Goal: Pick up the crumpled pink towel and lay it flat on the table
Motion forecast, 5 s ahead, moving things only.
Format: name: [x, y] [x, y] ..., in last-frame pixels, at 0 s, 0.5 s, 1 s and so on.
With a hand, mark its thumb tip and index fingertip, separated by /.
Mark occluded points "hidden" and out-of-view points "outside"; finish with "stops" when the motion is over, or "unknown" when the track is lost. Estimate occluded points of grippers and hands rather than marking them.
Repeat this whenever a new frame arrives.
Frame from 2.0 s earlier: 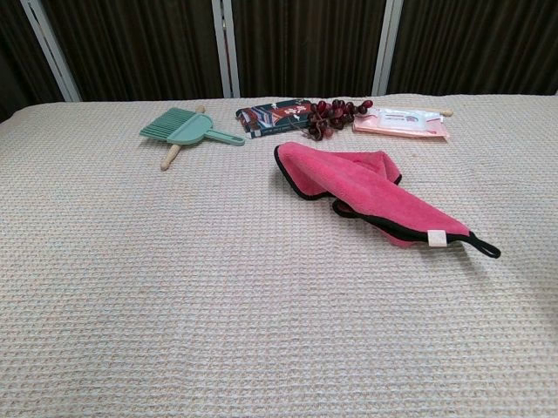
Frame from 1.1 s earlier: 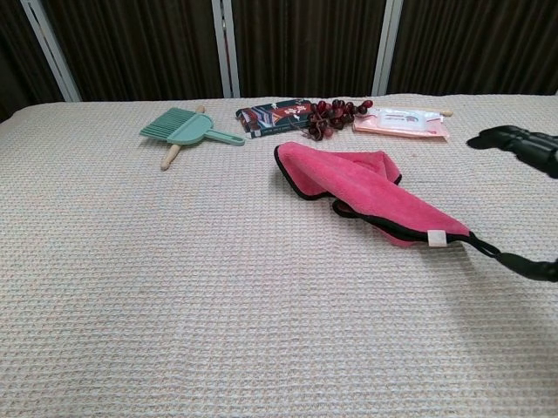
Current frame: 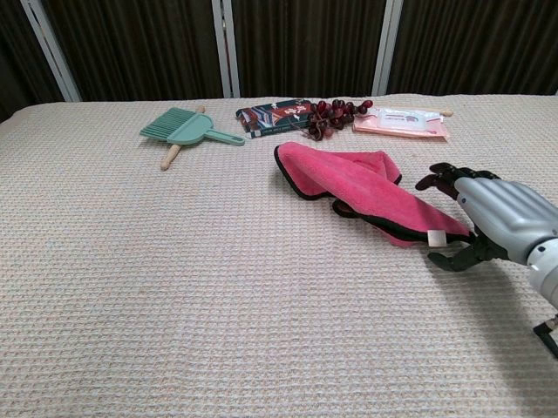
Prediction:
pink towel with black trim: [368, 190] [369, 190] [370, 191] [369, 190] [365, 182] [359, 141] [351, 94] [350, 80] [346, 71] [344, 72] [350, 74]
left robot hand: outside outside outside outside outside outside outside [47, 190]/[59, 80] [123, 132]/[119, 20] [190, 131]/[188, 22] [233, 151]/[232, 50]
right robot hand: [428, 255]/[416, 187] [444, 228]/[429, 172] [459, 227]/[447, 192] [456, 220]/[453, 211] [437, 184]/[435, 173] [414, 100]/[410, 88] outside outside outside outside outside

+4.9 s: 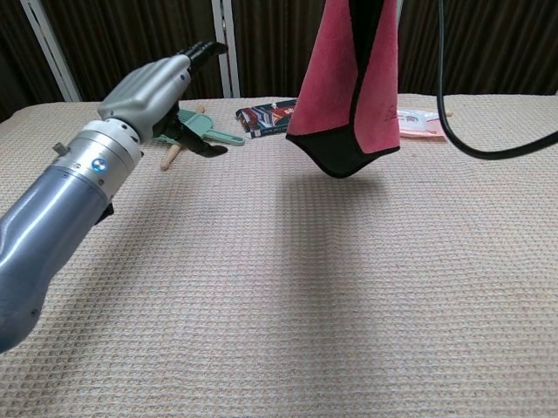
pink towel with black trim: [348, 73] [355, 74] [352, 74] [336, 69] [291, 49] [293, 59] [282, 63] [274, 66] [276, 70] stops
left robot hand: [228, 150]/[228, 48] [248, 155]/[245, 55] [231, 142]/[223, 51] [202, 129]/[192, 47] [198, 125]/[187, 42] [226, 124]/[209, 35] [255, 145]/[244, 50] [256, 142]/[244, 43] [256, 107]/[236, 19] [245, 78]/[223, 0] [248, 92]/[230, 0]

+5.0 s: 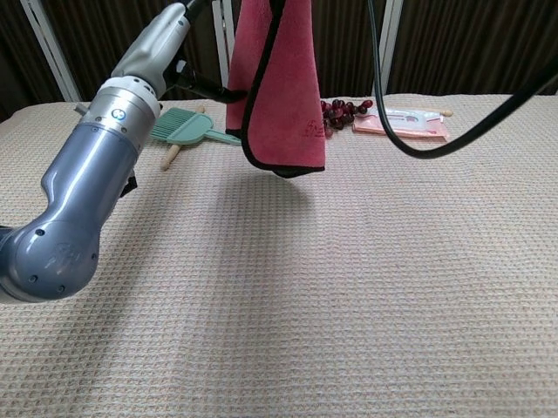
pink towel with black trim: [276, 72] [274, 70] [282, 74] [277, 75] [267, 80] [267, 83] [262, 74] [257, 70] [261, 68] [279, 67] [299, 64]
left robot hand: [248, 93]/[231, 0] [228, 150]/[213, 57] [243, 123]/[230, 20] [237, 94]/[220, 0] [205, 72]/[192, 5] [186, 58]/[189, 13] [184, 36]/[190, 8] [171, 10]/[176, 0] outside outside outside

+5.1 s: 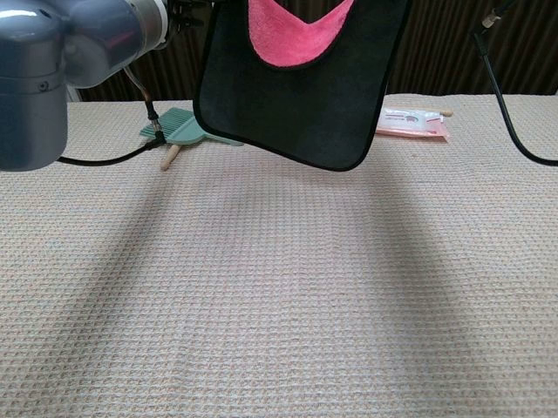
pink towel with black trim: [303, 63] [316, 70] [329, 106] [316, 157] [307, 186] [310, 221] [313, 236] [320, 243] stops
left robot hand: outside outside [275, 59]/[276, 48] [229, 139]/[233, 124] [196, 172]/[199, 160] [191, 213]/[193, 205] [190, 243]/[194, 195] [173, 241]/[178, 156] [147, 222]/[155, 117] [166, 220]/[171, 122] [204, 233]/[210, 144]
right robot hand: outside outside outside [408, 98]/[409, 88] [430, 136]/[430, 125] [445, 173]/[444, 165] [456, 193]/[437, 135] [492, 188]/[464, 113] [538, 189]/[515, 109] [537, 192]/[516, 110] [534, 187]/[517, 107]

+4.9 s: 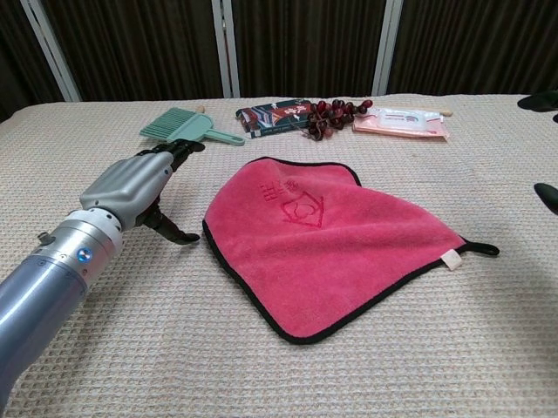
pink towel with black trim: [320, 243] [323, 242] [326, 239] [323, 237] [320, 238] [319, 238] [313, 236] [297, 234] [289, 233] stops
left robot hand: [200, 237]/[205, 147] [223, 218]/[228, 132] [227, 197]/[225, 105] [212, 187]/[212, 105] [203, 193]/[204, 145] [198, 198]/[198, 185] [189, 196]/[190, 183] [174, 208]/[182, 169] [162, 203]/[172, 131] [122, 167]/[126, 55] outside
right robot hand: [534, 185]/[518, 104] [530, 196]/[513, 118] [529, 201]/[513, 124] [526, 206]/[508, 129] [523, 209]/[505, 132] [521, 210]/[504, 132] [521, 211]/[502, 132] [518, 215]/[498, 136] [516, 218]/[495, 137] [510, 226]/[485, 140] [465, 248]/[433, 153]

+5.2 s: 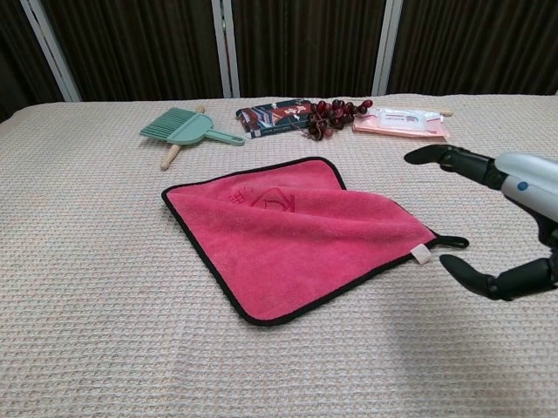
pink towel with black trim: [289, 233] [289, 233] [289, 233] [289, 233] [289, 232] [289, 231] [289, 230] [288, 230] [286, 232] [283, 241] [282, 249]
left robot hand: outside outside [138, 324]/[168, 255] [222, 321]/[235, 275] [256, 318]/[267, 279] [266, 316]/[272, 289] [264, 307]/[259, 299] [258, 304]/[260, 292] [240, 301]/[241, 295] [222, 323]/[222, 317] [213, 342]/[213, 336]
right robot hand: [439, 257]/[404, 159] [477, 247]/[447, 150] [500, 228]/[473, 133] [503, 224]/[478, 130] [505, 220]/[481, 127] [507, 218]/[484, 126] [505, 221]/[482, 128] [505, 223]/[481, 130] [506, 225]/[481, 131] [502, 230]/[476, 134] [502, 229]/[476, 134]

